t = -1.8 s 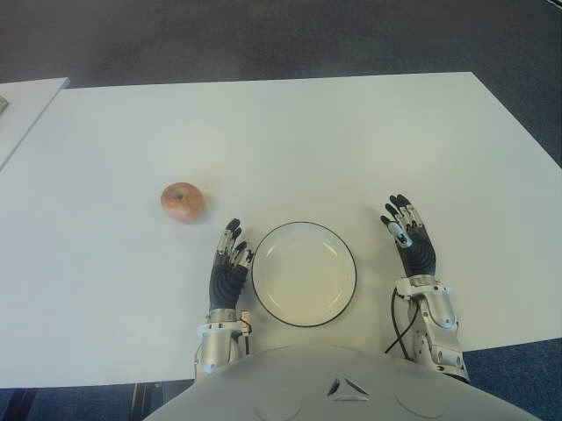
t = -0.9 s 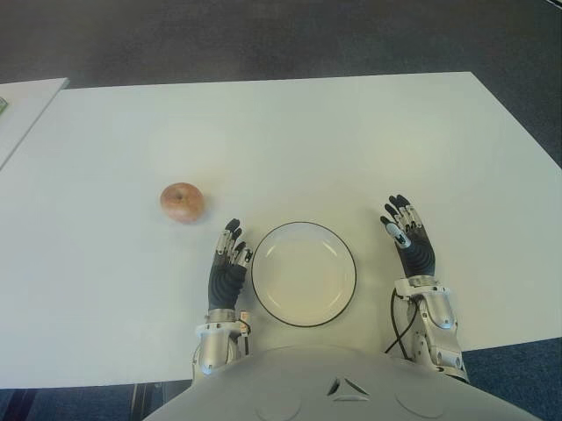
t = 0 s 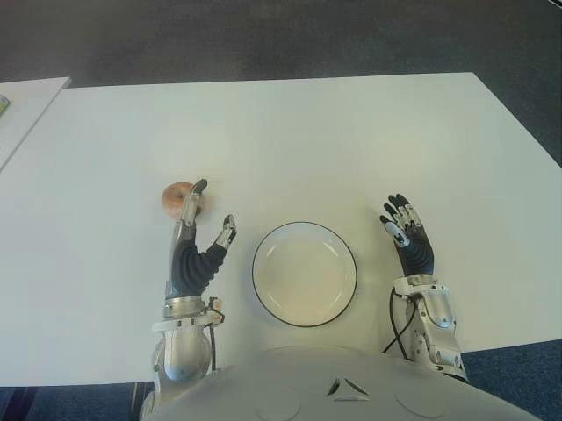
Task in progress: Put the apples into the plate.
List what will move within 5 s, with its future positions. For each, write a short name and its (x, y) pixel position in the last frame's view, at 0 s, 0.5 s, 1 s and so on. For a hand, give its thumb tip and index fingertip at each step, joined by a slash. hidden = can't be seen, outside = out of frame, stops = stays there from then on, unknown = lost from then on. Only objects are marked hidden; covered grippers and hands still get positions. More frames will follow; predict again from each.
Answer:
left robot hand: (230, 215)/(205, 181) (232, 220)/(193, 168) (212, 216)/(188, 163) (201, 213)/(188, 161) (202, 213)/(196, 164) (204, 215)/(199, 167) (207, 217)/(202, 171) (210, 219)/(204, 176) (209, 219)/(203, 177) (205, 218)/(199, 175) (202, 219)/(193, 173)

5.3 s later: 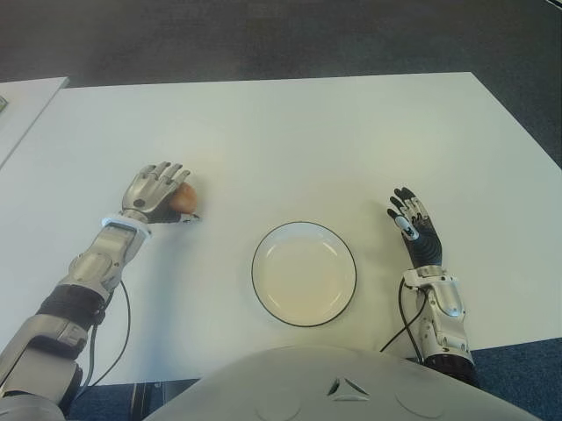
red-yellow apple: (176, 198) (169, 194) (166, 193) (164, 191) (162, 191) (168, 195) (183, 168) (213, 168) (243, 173) (270, 195) (295, 216)
left robot hand: (199, 218)/(190, 172) (191, 213)/(180, 169) (190, 210)/(175, 171) (189, 208)/(170, 172) (189, 206)/(169, 173) (194, 210)/(172, 177) (212, 187)/(189, 146) (240, 195)/(225, 143) (267, 205)/(260, 144) (291, 228)/(290, 165) (312, 250)/(317, 187)
right robot hand: (388, 210)/(391, 197) (392, 211)/(394, 199) (394, 211)/(396, 199) stops

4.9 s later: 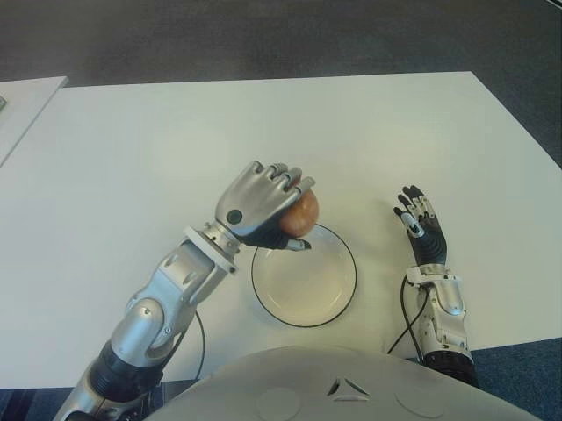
red-yellow apple: (292, 211) (305, 232) (307, 244) (310, 248) (311, 247) (312, 245) (314, 243) (317, 244) (319, 254) (329, 256) (330, 254)
left robot hand: (310, 246)/(314, 182) (319, 267)/(328, 204) (318, 277)/(330, 218) (321, 281)/(331, 221) (323, 279)/(332, 219) (324, 278)/(334, 217) (328, 277)/(336, 214) (335, 280)/(338, 215) (341, 280)/(346, 206) (341, 281)/(351, 201) (335, 272)/(340, 196)

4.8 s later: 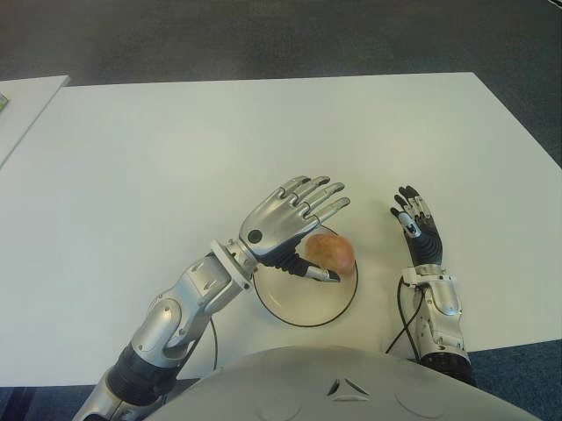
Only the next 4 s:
left robot hand: (340, 280)/(350, 201) (327, 261)/(326, 188) (315, 242)/(303, 176) (293, 208)/(266, 162) (255, 205)/(234, 180) (240, 209)/(219, 187) (244, 221)/(231, 204) (249, 232)/(230, 213) (249, 239)/(233, 220)

